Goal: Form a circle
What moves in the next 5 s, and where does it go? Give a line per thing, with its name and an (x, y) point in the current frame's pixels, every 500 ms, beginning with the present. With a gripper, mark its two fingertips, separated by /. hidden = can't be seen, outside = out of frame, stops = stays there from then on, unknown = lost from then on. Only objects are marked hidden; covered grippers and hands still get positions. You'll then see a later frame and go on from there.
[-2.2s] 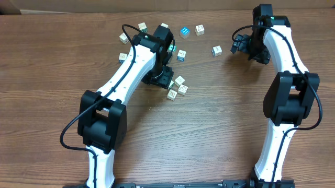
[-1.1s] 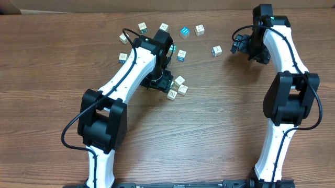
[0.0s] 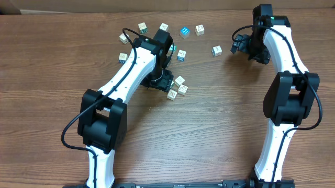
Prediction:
robot's left gripper: (149, 87)/(166, 91) (149, 87)/(166, 91) (149, 87)/(166, 92) (155, 95)/(171, 100) (163, 96)/(175, 100) (164, 94)/(175, 98) (163, 96)/(173, 99) (164, 93)/(171, 96) (165, 94)/(171, 96) stops

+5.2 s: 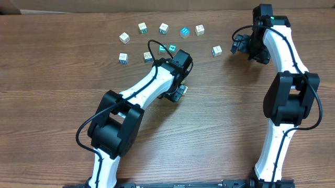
robot's left gripper: (165, 93)/(173, 97) (167, 87)/(174, 90) (157, 74)/(159, 75) (156, 77)/(157, 77) (159, 77)/(160, 77) stops

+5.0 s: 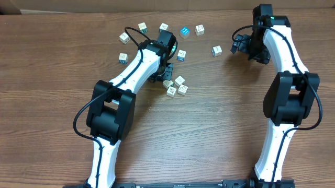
robot's left gripper: (160, 78)/(160, 78) (160, 77)/(160, 77) (161, 78)/(161, 78) (161, 78)/(162, 78) (162, 81)/(162, 81) (163, 79)/(163, 79) (166, 72)/(166, 72) (184, 61)/(184, 61) (189, 68)/(189, 68) (184, 70)/(184, 70) (182, 72)/(182, 72)

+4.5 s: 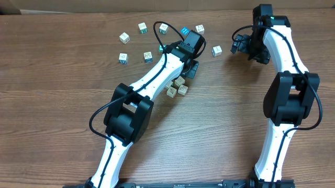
robot's left gripper: (184, 70)/(184, 70) (182, 72)/(182, 72) (182, 74)/(182, 74) (181, 74)/(181, 74) (181, 70)/(182, 70) (167, 63)/(167, 63) (154, 87)/(157, 87) (153, 91)/(156, 92) (153, 95)/(158, 96) (160, 94)/(168, 96) (163, 93)/(173, 95)

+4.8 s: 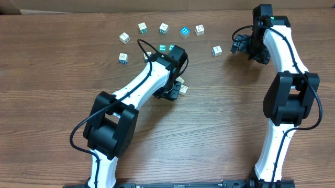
robot's left gripper: (162, 95)/(171, 97) (164, 93)/(175, 96) (166, 94)/(173, 96) (165, 95)/(173, 97) (166, 94)/(173, 96) (166, 94)/(172, 96) (166, 95)/(171, 97) (162, 96)/(171, 100) (166, 79)/(173, 81) (154, 77)/(157, 77) (157, 78)/(159, 78)

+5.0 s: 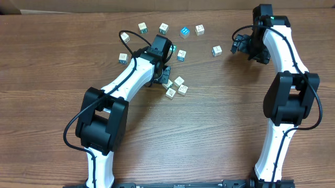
robot's left gripper: (157, 78)/(159, 78) (158, 79)/(161, 80) (158, 80)/(160, 81) (159, 79)/(161, 79) (159, 81)/(161, 81) (158, 80)/(161, 81) (145, 77)/(152, 77) (134, 78)/(157, 77) (134, 78)/(157, 77) (134, 78)/(157, 77) (133, 71)/(156, 70)

